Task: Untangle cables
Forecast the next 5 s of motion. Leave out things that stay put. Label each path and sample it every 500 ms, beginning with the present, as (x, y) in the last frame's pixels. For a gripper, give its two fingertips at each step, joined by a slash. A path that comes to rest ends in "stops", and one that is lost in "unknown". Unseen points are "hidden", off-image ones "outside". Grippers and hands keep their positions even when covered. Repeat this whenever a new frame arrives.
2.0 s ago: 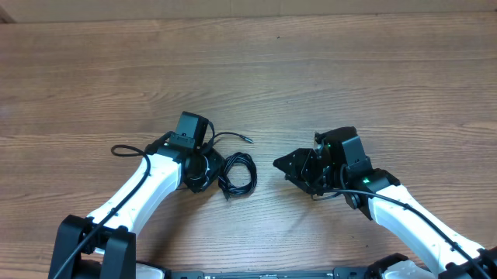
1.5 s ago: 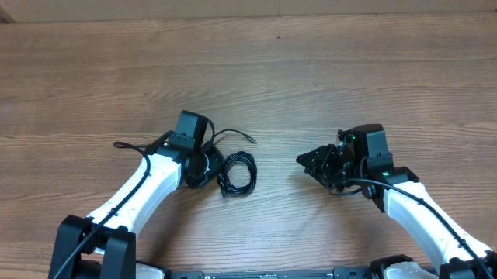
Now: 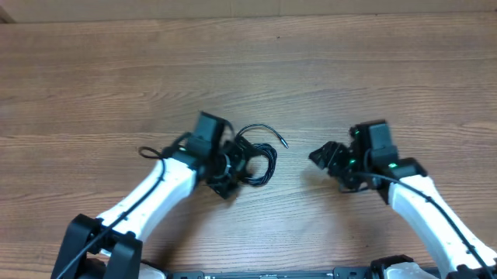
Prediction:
coiled black cable bundle: (257, 160) (258, 161) (264, 150) (259, 171) (256, 177) (256, 177) (255, 171) (254, 164) (254, 163) (249, 162) (239, 156)
robot's left gripper: (243, 187)/(261, 156) (253, 188)/(259, 166) (257, 173)/(257, 173) (230, 170)/(248, 173) (217, 197)/(248, 177) (235, 210)/(244, 184) (239, 196)/(240, 195) (228, 162)/(229, 162) (232, 160)/(233, 160) (229, 158)/(229, 158) (220, 158)/(221, 158)
robot's right gripper: (314, 156)/(330, 168) (321, 157)/(338, 169) (321, 160)/(338, 172) (320, 159)/(336, 169) (319, 159)/(336, 169) (319, 159)/(336, 169) (319, 160)/(336, 170) (307, 163)/(319, 170) (294, 162)/(304, 163) (272, 178)/(284, 172) (261, 171)/(272, 167)

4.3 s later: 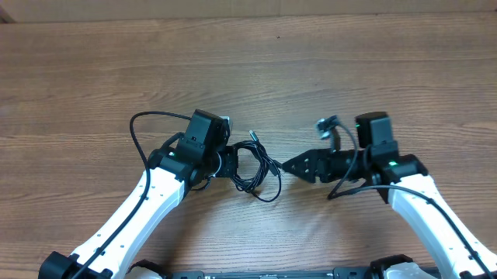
coiled black cable bundle: (254, 167) (241, 155) (238, 158) (247, 164) (254, 167) (262, 164) (268, 164) (269, 162) (262, 153) (260, 144) (265, 143)
robot's left gripper: (233, 161)/(233, 161) (221, 156)/(221, 156) (219, 165)/(219, 165) (230, 169)/(230, 169) (238, 168)/(239, 168) (250, 161)/(250, 161) (263, 160)/(264, 160) (263, 158)/(263, 158) (244, 146)/(244, 146) (233, 140)/(233, 140) (246, 143)/(246, 143)
robot's right gripper: (284, 168)/(294, 166) (267, 176)/(280, 172) (251, 172)/(264, 165) (253, 161)/(264, 156) (256, 162)/(266, 158) (266, 163)/(273, 161) (274, 159)/(274, 159) (280, 166)/(280, 166) (279, 169)/(279, 169) (284, 173)/(284, 173) (280, 170)/(287, 172)

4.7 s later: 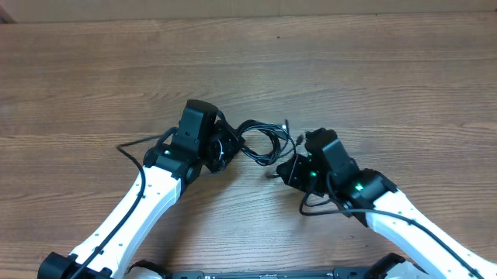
coiled black cable bundle: (264, 142) (265, 143) (266, 145) (267, 141) (260, 128) (261, 132) (265, 140) (268, 145) (269, 145) (266, 150) (269, 144)
robot's left gripper: (242, 141)/(242, 141) (244, 142)/(244, 142) (249, 133)/(249, 133) (255, 130)/(255, 130) (237, 119)/(237, 119) (240, 123)/(240, 123) (252, 131)/(252, 131) (255, 132)/(255, 132) (255, 130)/(255, 130) (251, 129)/(251, 129) (256, 128)/(256, 129)
robot's right gripper: (280, 171)/(283, 172) (284, 176)/(296, 181) (282, 160)/(296, 170) (288, 160)/(302, 172) (280, 172)/(295, 185) (292, 144)/(318, 148) (281, 151)/(303, 138) (284, 154)/(297, 147) (287, 156)/(288, 155) (284, 165)/(284, 165) (278, 156)/(278, 156)

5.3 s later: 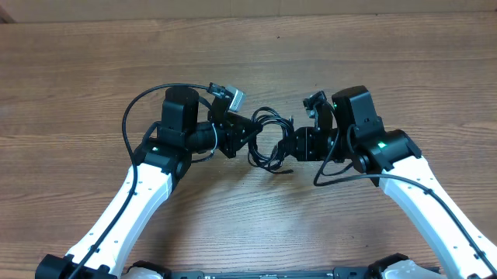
coiled black cable bundle: (271, 140) (268, 145) (266, 147) (262, 151) (260, 155) (258, 160) (255, 164) (252, 168) (250, 169) (252, 170) (241, 170)
robot's left gripper: (262, 128)/(262, 128) (267, 134)/(267, 134) (260, 137)/(260, 137) (253, 139)/(253, 139) (251, 140)/(251, 140) (248, 150)/(248, 150) (242, 154)/(242, 154) (241, 153)/(241, 153) (240, 151)/(241, 151) (248, 156)/(248, 156) (226, 148)/(255, 154)
robot's right gripper: (281, 144)/(282, 144) (279, 140)/(284, 141) (294, 125)/(318, 137) (304, 118)/(331, 133) stops

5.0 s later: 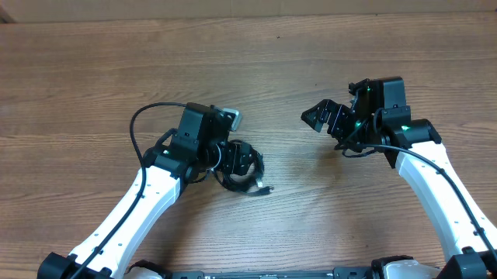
coiled black cable bundle: (241, 170) (240, 168) (240, 167) (240, 167) (240, 167) (240, 166) (243, 161) (253, 141) (262, 135) (275, 149) (281, 157)
robot's left gripper: (226, 148)/(255, 154) (207, 152)/(234, 146) (214, 156)/(234, 149) (218, 151)/(233, 143) (219, 150)/(228, 145) (223, 152)/(224, 151) (222, 151)/(222, 151) (236, 121)/(237, 121) (246, 116)/(246, 116) (218, 98)/(218, 98) (200, 110)/(208, 104)
robot's right gripper: (305, 117)/(331, 132) (304, 118)/(331, 133) (304, 120)/(331, 135) (304, 120)/(331, 135) (305, 123)/(331, 138) (305, 124)/(332, 139) (304, 130)/(331, 146) (272, 143)/(295, 156) (269, 148)/(294, 171) (290, 155)/(314, 178) (299, 152)/(325, 174)

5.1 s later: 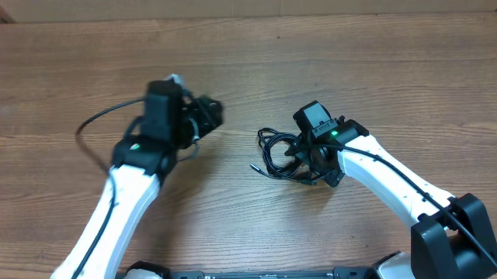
coiled black cable bundle: (281, 157) (281, 157) (281, 157) (279, 149) (250, 151) (239, 157) (235, 166) (228, 167) (220, 168) (225, 176) (243, 190)
robot's left gripper: (206, 118)/(224, 105) (248, 141)/(260, 129) (264, 141)/(265, 140) (268, 132)/(268, 132) (234, 132)/(234, 132) (225, 139)/(225, 139) (221, 147)/(221, 147) (222, 151)/(223, 151) (221, 151)/(221, 151) (219, 161)/(219, 161) (234, 165)/(234, 165)
robot's right gripper: (299, 153)/(327, 174) (310, 151)/(339, 172) (308, 150)/(337, 170) (301, 155)/(333, 174) stops

